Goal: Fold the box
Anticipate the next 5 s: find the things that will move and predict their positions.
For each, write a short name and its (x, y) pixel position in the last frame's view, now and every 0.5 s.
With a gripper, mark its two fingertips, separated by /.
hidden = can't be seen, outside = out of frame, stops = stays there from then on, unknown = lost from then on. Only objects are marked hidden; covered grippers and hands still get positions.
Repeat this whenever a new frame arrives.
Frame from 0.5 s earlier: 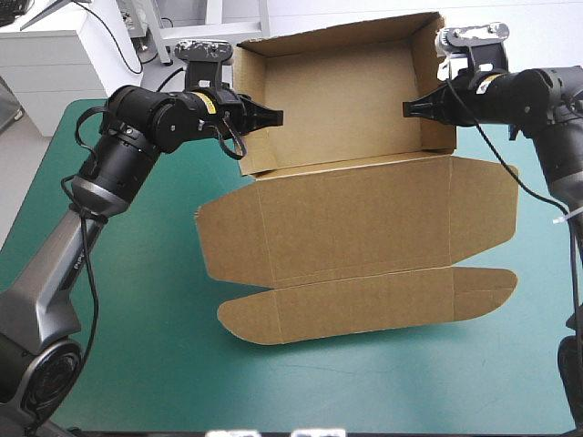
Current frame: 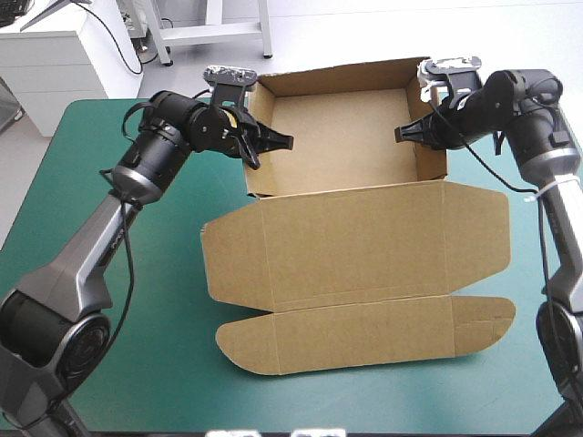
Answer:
brown cardboard box: (353, 226) (353, 242) (354, 259) (354, 272) (354, 272) (354, 272) (354, 272) (354, 272) (366, 270) (392, 261) (454, 232)
left gripper: (260, 143)/(265, 145) (259, 160)/(273, 166) (258, 177)/(281, 188) (253, 183)/(284, 197) (213, 151)/(241, 165) (157, 201)/(181, 220) (135, 297)/(156, 322) (129, 335)/(150, 360) (127, 341)/(149, 366) stops
right gripper: (415, 137)/(421, 136) (403, 157)/(420, 153) (390, 177)/(418, 170) (380, 186)/(417, 177) (382, 166)/(418, 156) (385, 164)/(421, 152) (384, 169)/(420, 157) (381, 180)/(417, 168) (394, 175)/(414, 167) (427, 164)/(433, 162) (514, 155)/(520, 155)

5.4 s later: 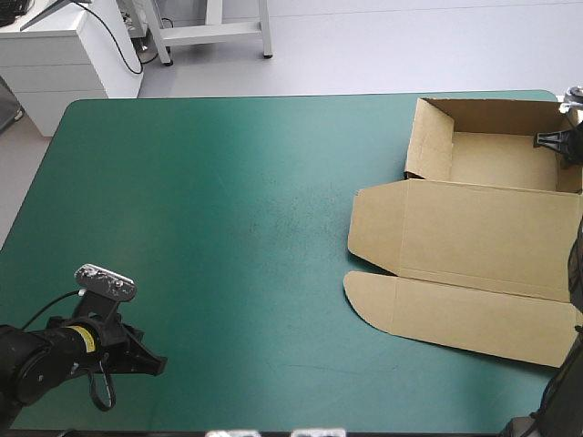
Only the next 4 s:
left gripper: (127, 341)/(148, 365) (128, 339)/(150, 362) (128, 339)/(150, 362) (128, 339)/(150, 362) (129, 338)/(151, 361) (132, 338)/(153, 362) (142, 351)/(160, 375) (159, 364)/(170, 393) (159, 375)/(169, 403)
right gripper: (561, 164)/(567, 164) (545, 167)/(581, 165) (548, 130)/(581, 132) (540, 110)/(572, 112) (471, 196)/(510, 184) (467, 329)/(486, 304) (471, 396)/(492, 366) (468, 408)/(491, 376) (468, 408)/(491, 376)

